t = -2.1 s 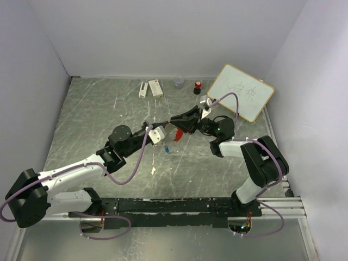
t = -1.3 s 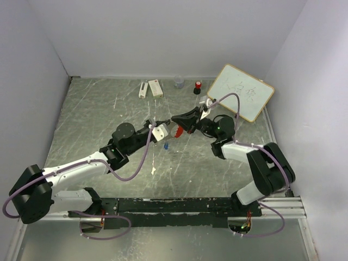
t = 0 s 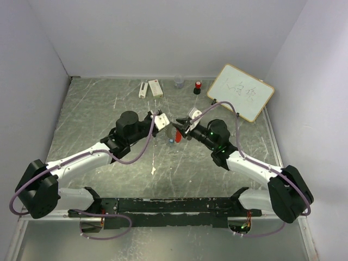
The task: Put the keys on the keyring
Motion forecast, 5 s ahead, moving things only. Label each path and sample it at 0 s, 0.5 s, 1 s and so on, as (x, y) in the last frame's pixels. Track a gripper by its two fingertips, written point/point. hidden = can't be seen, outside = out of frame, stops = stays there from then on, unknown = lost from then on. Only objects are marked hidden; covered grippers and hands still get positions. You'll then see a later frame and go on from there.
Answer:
large metal keyring with red handle: (173, 133) (171, 128) (173, 130) (173, 132) (173, 132) (172, 132) (172, 130) (173, 135) (177, 138) (173, 136) (166, 128)
key with blue tag: (171, 141) (168, 140) (168, 137) (170, 139) (169, 140) (167, 141) (163, 134) (168, 145) (169, 151) (164, 151) (157, 142)
robot's left gripper: (170, 118)/(170, 118) (171, 116)/(171, 116) (172, 116)/(172, 116) (174, 117)/(174, 117) (174, 119)/(174, 119) (175, 119)/(175, 119) (174, 118)/(174, 118) (174, 120)/(174, 120) (175, 122)/(175, 122) (175, 120)/(175, 120) (171, 116)/(171, 116)
robot's right gripper: (173, 123)/(176, 119) (175, 127)/(180, 121) (174, 127)/(179, 121) (171, 128)/(176, 123) (172, 125)/(175, 122) (171, 123)/(173, 121) (173, 121)/(174, 120) (177, 125)/(178, 125) (179, 127)/(180, 127) (183, 124)/(185, 123) (181, 124)/(188, 120)

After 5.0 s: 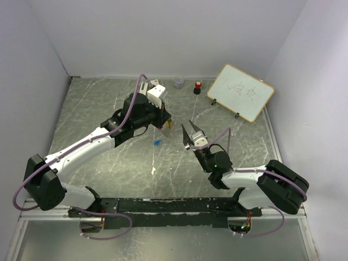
large metal keyring with red handle: (166, 128) (166, 131) (175, 138) (175, 140) (173, 139) (175, 135) (178, 134) (179, 132) (180, 134) stops
key with blue tag: (157, 142) (156, 143) (181, 155) (185, 159) (180, 155) (175, 150) (178, 152) (174, 146) (175, 153) (178, 156) (181, 156)
key with yellow tag: (169, 123) (168, 127) (170, 131) (169, 133) (168, 133) (171, 132) (175, 130) (176, 129) (176, 128) (176, 129) (179, 129)
robot's left gripper: (171, 116)/(171, 116) (172, 117)/(172, 117) (173, 125)/(173, 125) (174, 127)/(174, 127) (175, 127)/(175, 127) (172, 124)/(172, 124) (174, 122)/(174, 122) (175, 122)/(175, 122) (177, 122)/(177, 122) (175, 121)/(175, 121) (143, 106)/(160, 111)
robot's right gripper: (182, 124)/(188, 120) (176, 128)/(182, 123) (175, 130)/(179, 126) (174, 130)/(176, 128) (173, 128)/(174, 127) (177, 126)/(178, 125) (182, 124)/(183, 124) (182, 124)/(182, 123) (180, 124)/(181, 123) (180, 124)/(181, 123) (182, 122)/(183, 122)

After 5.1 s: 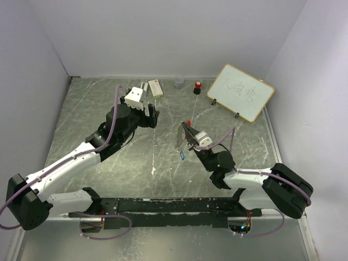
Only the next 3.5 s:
large metal keyring with red handle: (183, 134) (166, 116) (145, 124) (161, 137) (163, 136) (163, 133) (164, 130) (164, 130)
key with blue tag: (182, 156) (169, 134) (136, 136) (150, 141) stops
key with yellow tag: (180, 129) (161, 114) (145, 120) (164, 131) (168, 131) (169, 126) (169, 121) (169, 121)
robot's left gripper: (141, 106)/(158, 111) (130, 105)/(149, 108) (108, 105)/(128, 104) (115, 109)/(134, 108) (120, 109)/(139, 109) (121, 109)/(140, 109) (122, 110)/(140, 110) (121, 108)/(139, 107)
robot's right gripper: (182, 122)/(183, 121) (163, 108)/(163, 108) (147, 113)/(147, 113) (166, 124)/(166, 123) (176, 127)/(177, 127) (175, 118)/(176, 118) (177, 118)/(191, 117) (204, 102)/(222, 111)

